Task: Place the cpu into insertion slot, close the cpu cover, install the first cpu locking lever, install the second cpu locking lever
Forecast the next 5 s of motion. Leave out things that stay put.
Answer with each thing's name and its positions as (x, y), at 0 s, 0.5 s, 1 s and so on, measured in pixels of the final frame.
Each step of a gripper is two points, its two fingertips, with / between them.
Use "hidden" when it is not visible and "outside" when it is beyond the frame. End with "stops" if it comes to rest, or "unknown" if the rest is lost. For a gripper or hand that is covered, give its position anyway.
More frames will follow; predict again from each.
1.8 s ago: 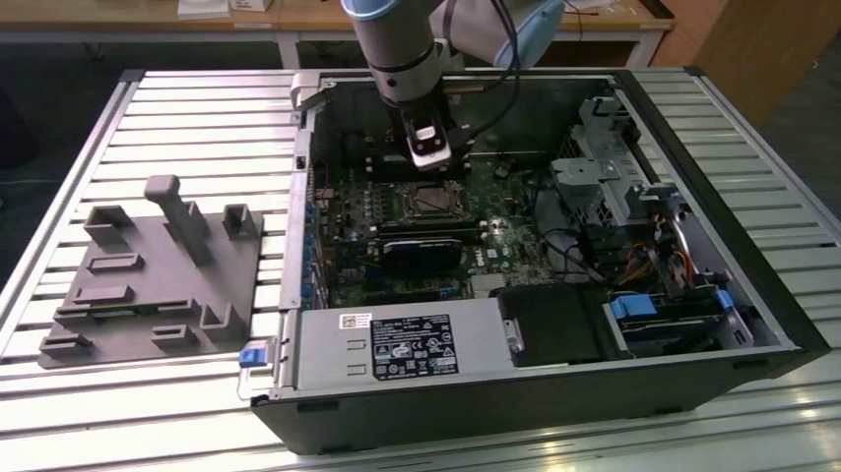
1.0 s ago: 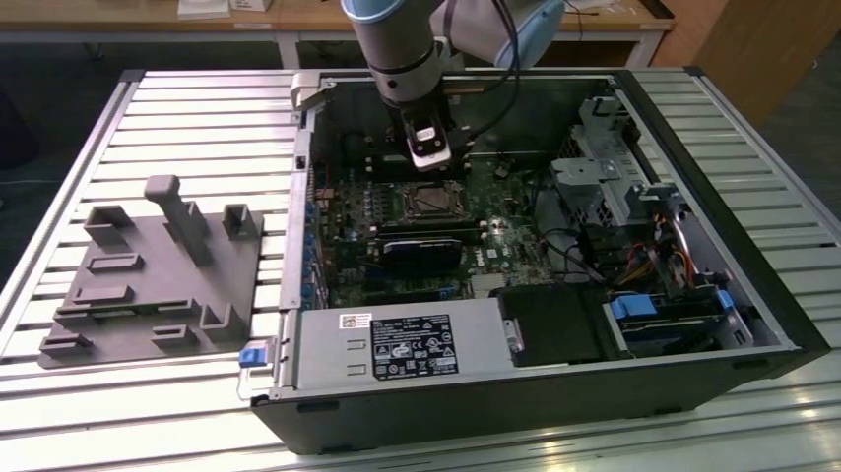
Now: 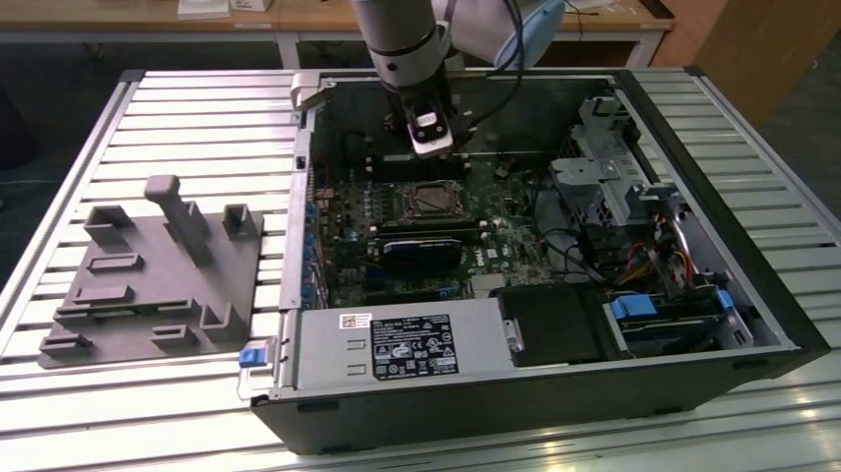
gripper: (440, 170)/(439, 170) (439, 170)/(439, 170) (433, 173)/(433, 173) (429, 177)/(428, 176) (430, 184)/(430, 184) (431, 191)/(431, 191) (432, 196)/(432, 196) (433, 198)/(432, 198) (433, 198)/(432, 198) (433, 196)/(432, 196) (434, 190)/(433, 190)

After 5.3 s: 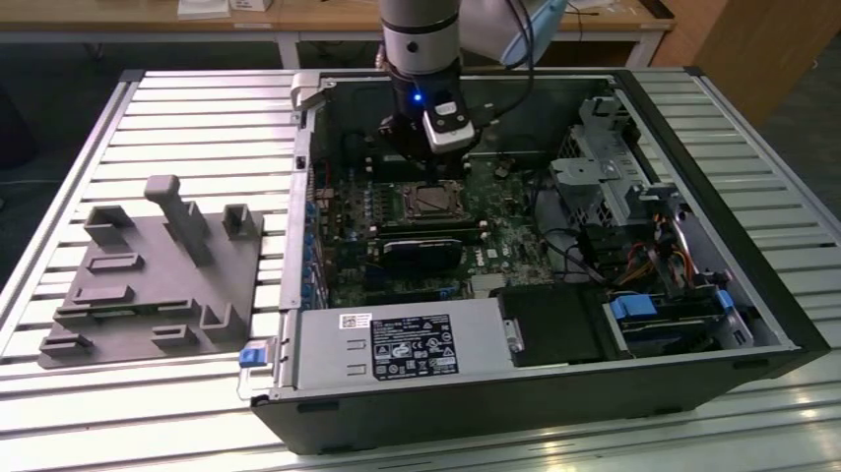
gripper: (434, 186)/(434, 186) (434, 184)/(434, 184) (434, 184)/(434, 184) (434, 184)/(434, 184) (435, 185)/(434, 185) (435, 190)/(435, 190) (436, 196)/(436, 195) (438, 201)/(437, 201) (439, 206)/(438, 206) stops

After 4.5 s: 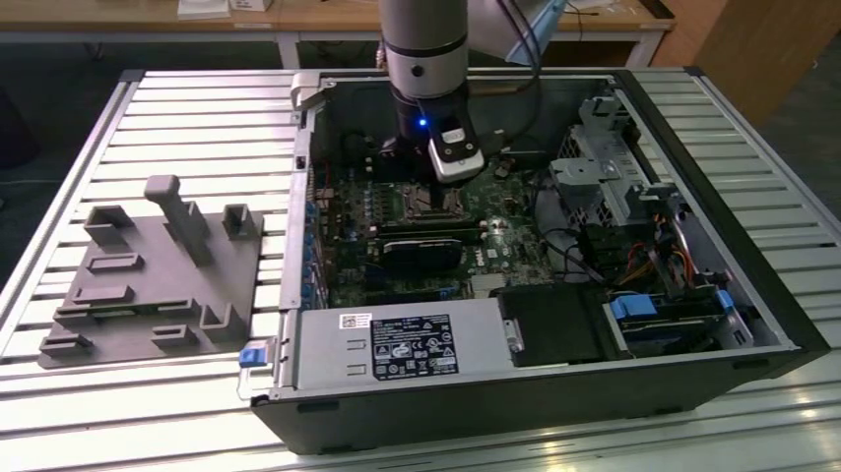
gripper: (439, 210)/(439, 210) (438, 212)/(437, 212) (436, 214)/(435, 214) (429, 218)/(429, 218) (424, 220)/(423, 220) (423, 224)/(423, 224) (422, 221)/(422, 221) (421, 221)/(420, 221) (419, 224)/(418, 224) stops

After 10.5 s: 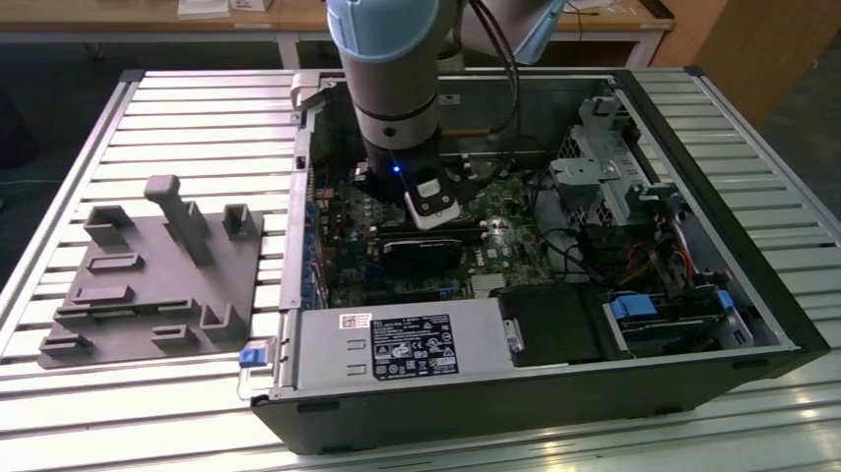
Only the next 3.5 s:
gripper: (416, 221)/(415, 221) (426, 221)/(425, 221) (434, 218)/(433, 218) (435, 211)/(435, 211) (436, 206)/(435, 206) (436, 202)/(435, 202) stops

